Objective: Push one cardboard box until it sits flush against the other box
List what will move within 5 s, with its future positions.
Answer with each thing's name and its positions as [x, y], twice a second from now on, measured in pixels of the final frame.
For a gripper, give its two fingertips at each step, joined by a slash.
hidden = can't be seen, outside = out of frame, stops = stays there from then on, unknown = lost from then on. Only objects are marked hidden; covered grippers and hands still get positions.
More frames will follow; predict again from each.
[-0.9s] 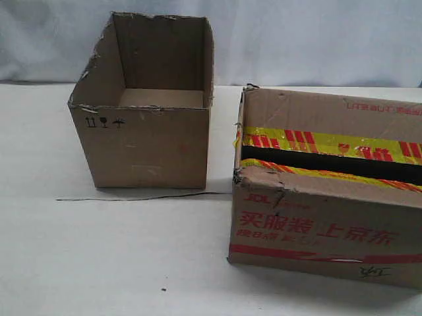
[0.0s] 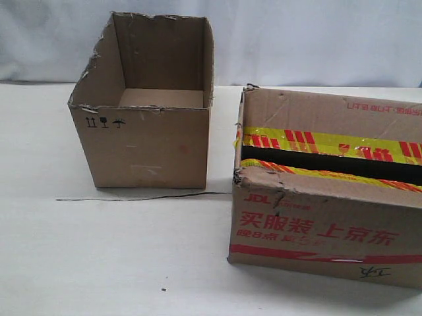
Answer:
cardboard box with yellow tape: [338, 185] [336, 181] [326, 172] [303, 145] [284, 125] [270, 116] [276, 114] [278, 115] [276, 111] [276, 107] [277, 107]
black robot gripper: outside outside [405, 204]/[409, 196] [372, 143]/[375, 136] [345, 101]/[347, 94] [322, 84]/[323, 77] [330, 56]/[332, 49] [384, 71]/[389, 60] [345, 118]/[347, 108] [288, 167]/[288, 158] [349, 132]/[351, 123]

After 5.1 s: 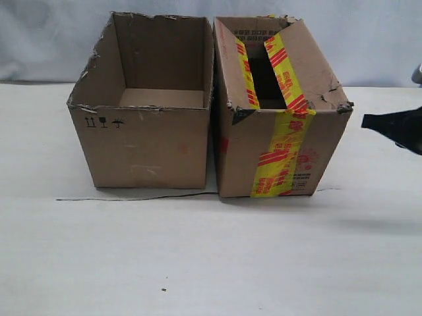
cardboard box with yellow tape: [278, 107] [278, 107] [258, 106] [263, 107] [268, 107] stops
plain open cardboard box: [145, 103] [145, 103] [133, 103] [134, 103] stops
black robot gripper: [361, 125]/[364, 117] [335, 96]/[336, 90] [309, 103]/[310, 97] [325, 83]/[327, 75] [392, 78]/[395, 65] outside outside outside outside outside outside

